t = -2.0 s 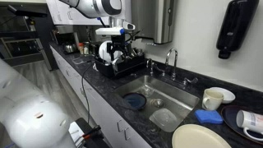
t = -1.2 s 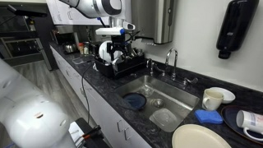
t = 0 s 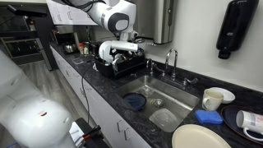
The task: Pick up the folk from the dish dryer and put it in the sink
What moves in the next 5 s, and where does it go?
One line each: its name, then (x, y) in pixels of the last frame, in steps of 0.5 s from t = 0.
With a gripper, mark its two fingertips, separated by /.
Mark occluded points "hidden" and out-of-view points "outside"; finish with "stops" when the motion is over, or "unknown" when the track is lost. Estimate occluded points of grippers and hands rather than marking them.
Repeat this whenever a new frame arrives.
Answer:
gripper: (128, 62)/(115, 60) (117, 60)/(105, 60) (105, 58)/(94, 59) (96, 56)/(86, 59) (98, 57)/(88, 60) (100, 55)/(90, 58) (101, 55)/(92, 58) (104, 57)/(95, 60) (103, 59)/(97, 61) (100, 60)/(99, 60) (100, 60)/(99, 60)

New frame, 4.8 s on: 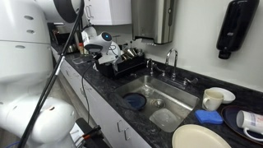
gripper: (100, 60)/(99, 60) (99, 60)/(99, 60) (100, 58)/(95, 59) (102, 57)/(93, 59) (101, 57)/(92, 59) (101, 57)/(92, 60) (102, 59)/(94, 61) (99, 60)/(96, 61) (99, 60)/(99, 60) (99, 59)/(99, 59) (98, 50)/(98, 50)

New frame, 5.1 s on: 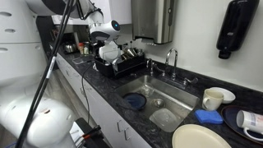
metal fork: (108, 59) (113, 54) (128, 55) (137, 62) (137, 68) (135, 73) (137, 78) (138, 80) (140, 83) (142, 85) (143, 87)
gripper: (98, 49)/(97, 49) (109, 45)/(109, 45) (130, 45)/(130, 45) (141, 56)/(141, 56) (136, 62)/(136, 62) (137, 69)/(136, 69) (141, 75)/(140, 75) (140, 76)/(140, 76) (140, 80)/(139, 80) (140, 80)/(138, 81) (141, 78)/(134, 81)

